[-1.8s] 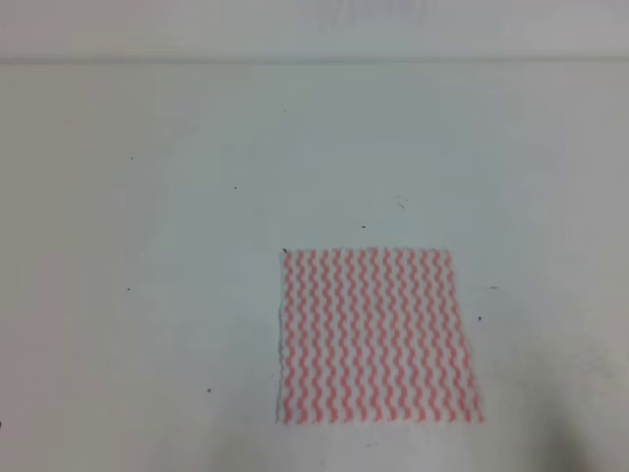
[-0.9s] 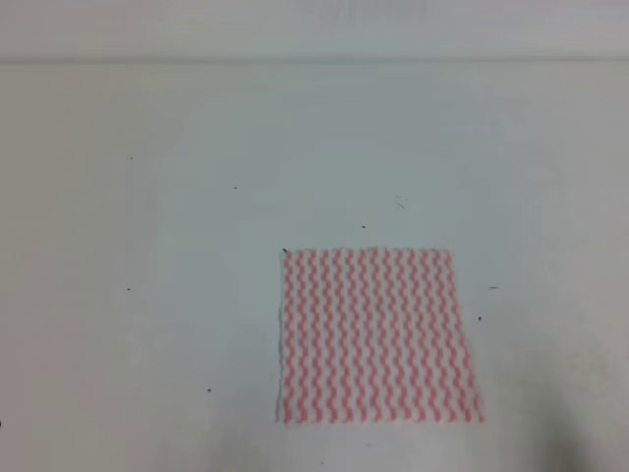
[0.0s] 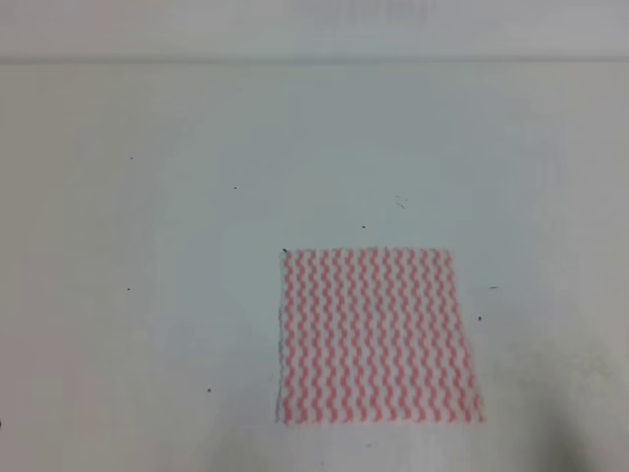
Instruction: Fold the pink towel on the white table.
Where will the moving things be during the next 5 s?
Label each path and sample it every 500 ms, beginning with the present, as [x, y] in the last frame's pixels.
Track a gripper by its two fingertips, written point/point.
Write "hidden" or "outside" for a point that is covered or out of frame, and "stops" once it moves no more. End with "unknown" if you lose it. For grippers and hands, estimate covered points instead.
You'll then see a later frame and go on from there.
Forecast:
robot's left gripper: outside outside outside outside outside outside [84, 337]/[84, 337] [160, 316]/[160, 316] [238, 320]/[238, 321] [260, 339]/[260, 340] [262, 341]/[262, 342]
robot's right gripper: outside outside outside outside outside outside outside [533, 365]/[533, 365] [470, 402]/[470, 402] [493, 389]/[511, 396] [472, 395]/[522, 419]

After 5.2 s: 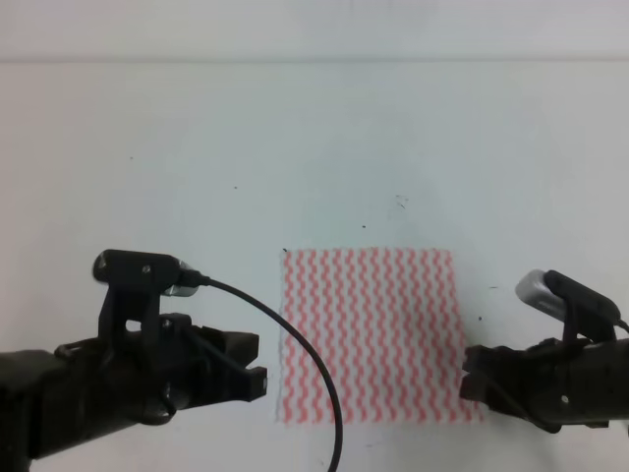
pink and white zigzag towel: [375, 337] [375, 337] [375, 337] [373, 336] [370, 330] [368, 323] stops
robot's left gripper: [262, 341]/[262, 342] [261, 341]/[262, 342] [259, 340]/[260, 340] [257, 339]/[257, 339] [265, 343]/[269, 348] [284, 350]/[311, 417] [289, 385]/[305, 460] [277, 381]/[291, 456] [278, 385]/[288, 446] [282, 416]/[283, 421] [293, 416]/[294, 423]
robot's right gripper: [460, 398]/[509, 423] [449, 425]/[491, 446] [467, 426]/[476, 431] [462, 396]/[463, 396] [449, 349]/[450, 349] [444, 333]/[445, 334] [443, 334]/[444, 334] [443, 333]/[444, 334] [442, 336]/[443, 336] [442, 337]/[443, 337] [444, 331]/[445, 331]

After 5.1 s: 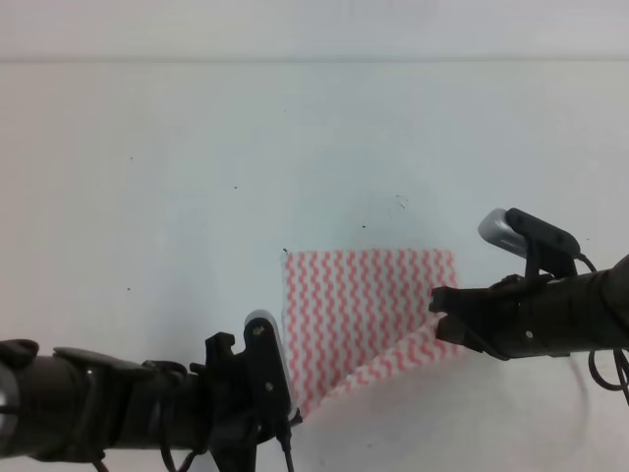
pink and white zigzag towel: [368, 321] [368, 321] [368, 319] [368, 317] [369, 316] [369, 314] [372, 307] [375, 300] [375, 297] stops
robot's left gripper: [296, 412]/[299, 430] [294, 387]/[307, 468] [290, 384]/[302, 470] [281, 367]/[292, 438] [288, 396]/[290, 405] [300, 378]/[300, 378] [296, 332]/[296, 332] [302, 305]/[302, 306] [302, 296]/[302, 296] [303, 272]/[303, 272] [300, 272]/[300, 273]
robot's right gripper: [445, 330]/[445, 330] [444, 327]/[445, 327] [445, 326]/[446, 326] [445, 325]/[446, 326] [445, 325]/[445, 325] [444, 327]/[445, 327] [443, 307]/[444, 307] [445, 290]/[446, 290] [442, 288]/[443, 289] [440, 275]/[441, 276] [435, 274]/[435, 274]

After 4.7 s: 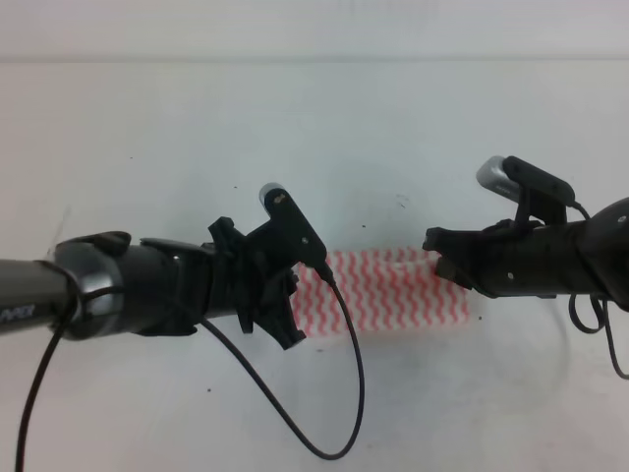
robot's left gripper: [302, 270]/[303, 270] [299, 273]/[299, 274] [300, 267]/[301, 267] [298, 261]/[298, 262] [296, 262]/[297, 263] [296, 264]/[296, 264] [296, 263]/[296, 264] [296, 262]/[296, 262] [295, 256]/[300, 265] [279, 218]/[305, 259] [337, 224]/[348, 240]

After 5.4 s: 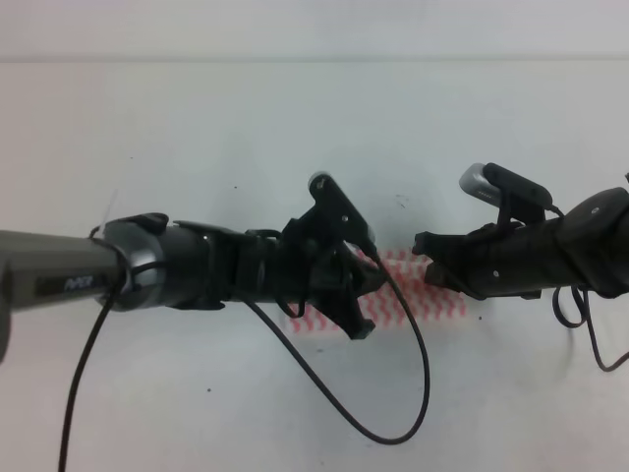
robot's left gripper: [388, 275]/[389, 277] [394, 278]/[394, 279] [398, 274]/[398, 274] [399, 271]/[399, 271] [399, 272]/[399, 272] [393, 260]/[393, 261] [384, 267]/[384, 267] [383, 268]/[383, 268] [377, 262]/[377, 262] [354, 246]/[355, 246] [346, 249]/[346, 249]
robot's right gripper: [431, 277]/[432, 277] [431, 277]/[432, 277] [431, 277]/[432, 277] [429, 268]/[435, 271] [442, 243]/[456, 250] [421, 220]/[434, 225] [416, 232]/[420, 233] [443, 242]/[444, 243] [446, 241]/[446, 241] [438, 267]/[438, 268] [444, 273]/[445, 274]

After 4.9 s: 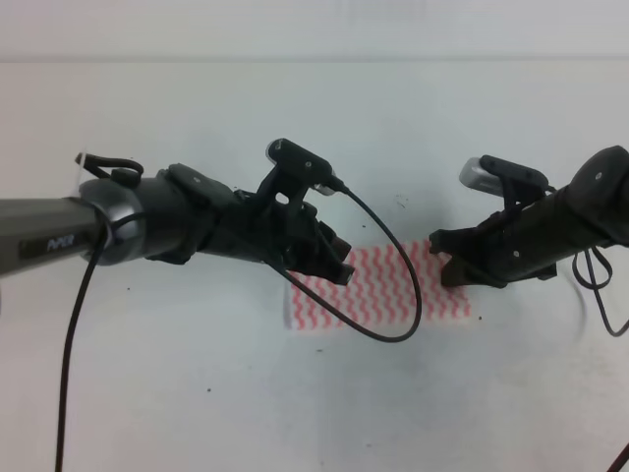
robot's left gripper: [346, 250]/[346, 250] [343, 251]/[343, 251] [343, 256]/[344, 256] [339, 247]/[339, 247] [326, 246]/[327, 247] [323, 256]/[323, 256] [321, 275]/[321, 275] [321, 296]/[321, 296] [322, 298]/[322, 298] stops
robot's right gripper: [446, 277]/[446, 277] [449, 278]/[450, 278] [458, 300]/[458, 300] [459, 298]/[459, 299] [434, 297]/[435, 297] [433, 305]/[433, 305] [435, 288]/[436, 288] [438, 289]/[441, 290] [438, 277]/[475, 285] [442, 272]/[487, 285] [442, 288]/[480, 300]

